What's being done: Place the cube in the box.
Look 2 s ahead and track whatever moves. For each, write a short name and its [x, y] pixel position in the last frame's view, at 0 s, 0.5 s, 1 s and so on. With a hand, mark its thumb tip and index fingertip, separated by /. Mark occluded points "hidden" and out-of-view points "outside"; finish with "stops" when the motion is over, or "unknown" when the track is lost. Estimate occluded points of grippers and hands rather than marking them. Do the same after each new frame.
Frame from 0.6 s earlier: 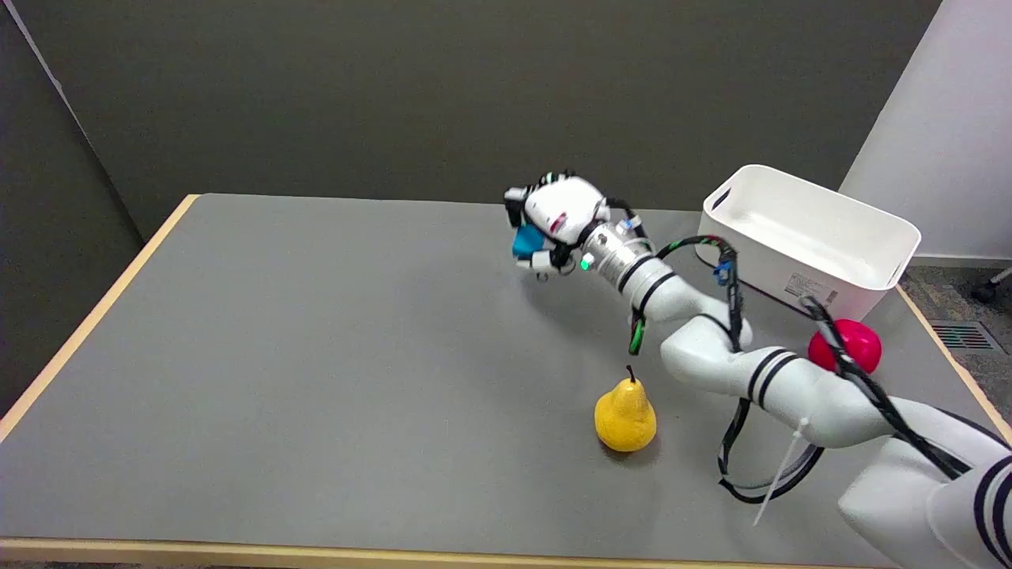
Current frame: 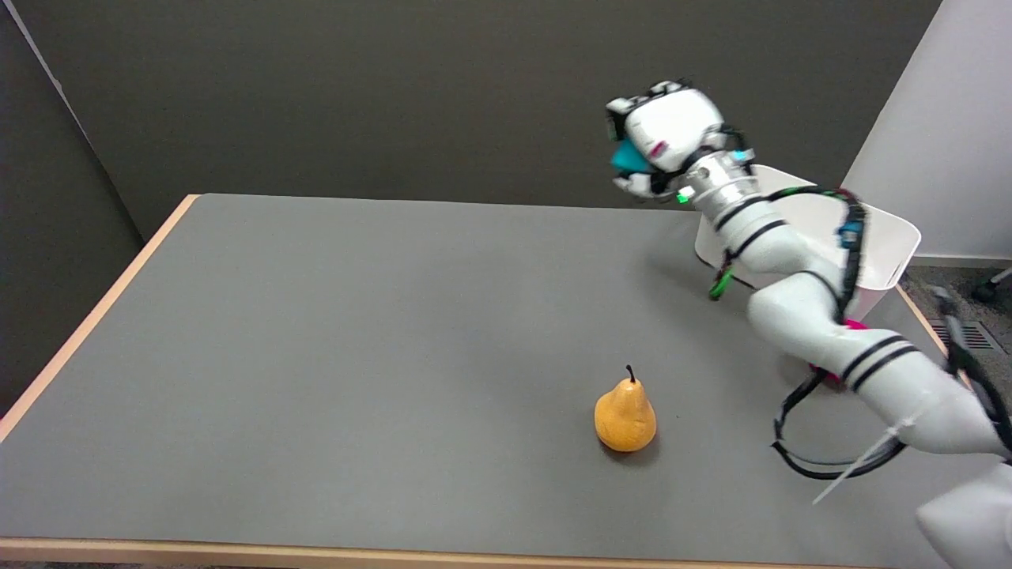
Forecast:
teal cube: [632, 156] [744, 158] [796, 205] [806, 262] hidden
white five-fingered robot hand: [618, 182]/[618, 138] [730, 180]/[735, 140] [784, 217]/[790, 174] [778, 237]/[807, 140] [769, 204]/[813, 115]

